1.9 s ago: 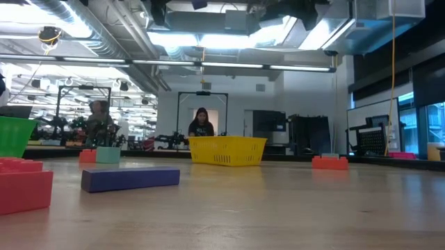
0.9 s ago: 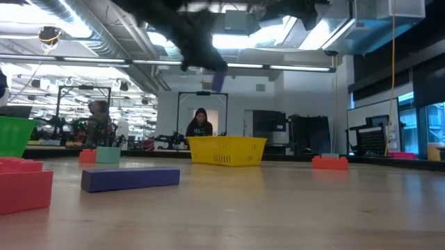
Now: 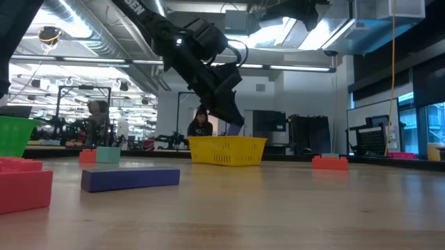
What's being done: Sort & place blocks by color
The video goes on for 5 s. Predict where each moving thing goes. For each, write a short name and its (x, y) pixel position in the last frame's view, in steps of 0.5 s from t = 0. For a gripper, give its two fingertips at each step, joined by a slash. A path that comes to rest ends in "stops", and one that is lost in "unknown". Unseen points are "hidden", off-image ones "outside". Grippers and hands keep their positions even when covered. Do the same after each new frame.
long purple block: (131, 179) (131, 179) (131, 179) (131, 179) (131, 179) (131, 179) (131, 179) (131, 179) (121, 179) (111, 179) (126, 135)
robot's left gripper: (240, 126)/(242, 125) (240, 130)/(244, 128) (224, 77)/(229, 69) outside outside outside (162, 104)/(169, 95) (150, 148)/(166, 143) (152, 163)/(168, 161) (146, 186)/(163, 188) (146, 188)/(153, 190)
robot's right gripper: outside/(266, 12) outside/(266, 12) outside/(266, 12) outside/(264, 4) outside/(263, 1) outside/(263, 1) outside/(264, 6) stops

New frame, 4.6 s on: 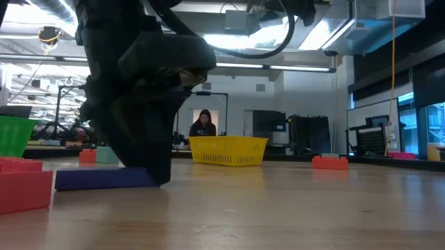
long purple block: (108, 178) (133, 120) (157, 61) (180, 10) (185, 5) (193, 24) (202, 49) (224, 124) hidden hidden hidden
robot's left gripper: (147, 187)/(163, 189) (148, 183)/(153, 184) (181, 62)/(183, 59) outside outside outside (221, 45)/(222, 40) (238, 122)/(241, 120) (233, 142)/(237, 140) (230, 143)/(237, 141) (224, 59)/(229, 51)
robot's right gripper: outside/(265, 7) outside/(265, 7) outside/(265, 8) outside/(264, 5) outside outside outside stops

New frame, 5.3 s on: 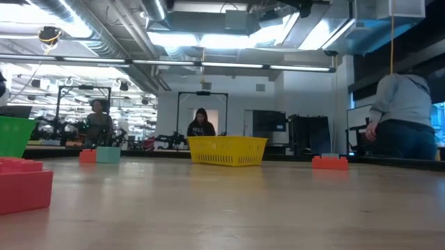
mint green block: (330, 160) (330, 160) (330, 160) (330, 160) (330, 160) (330, 160) (330, 160) (334, 160) (340, 151) (311, 106) (261, 18)
robot's right gripper: outside outside outside/(265, 4) (324, 100)/(348, 108) (315, 130)/(340, 139) (315, 146)/(341, 150) (317, 158)/(343, 163) (320, 162)/(342, 166) (334, 158)/(348, 158) (306, 110)/(313, 114) (256, 13)/(255, 27)

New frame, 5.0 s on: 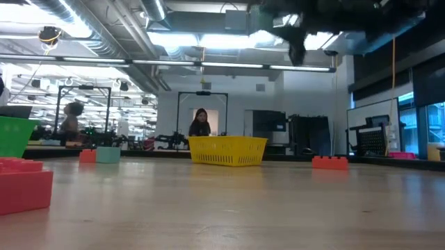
robot's left gripper: outside outside outside outside outside outside outside outside outside outside (176, 24)/(181, 7)
robot's right gripper: (256, 13)/(255, 27) outside outside outside/(381, 17) outside outside outside outside outside/(262, 2) outside outside

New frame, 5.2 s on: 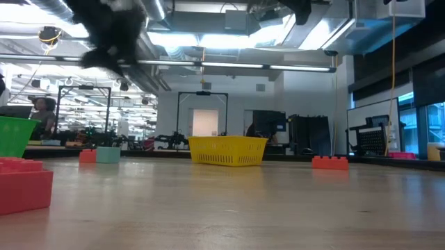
mint green block: (108, 155) (108, 155) (108, 155) (108, 155) (108, 155) (108, 155) (116, 149) hidden hidden hidden hidden
robot's left gripper: (131, 85)/(141, 77) (102, 126)/(113, 128) (106, 131)/(121, 133) (108, 139)/(124, 142) (107, 153)/(123, 158) (102, 157)/(116, 161) (105, 160)/(114, 162) (157, 84)/(163, 78) outside outside outside

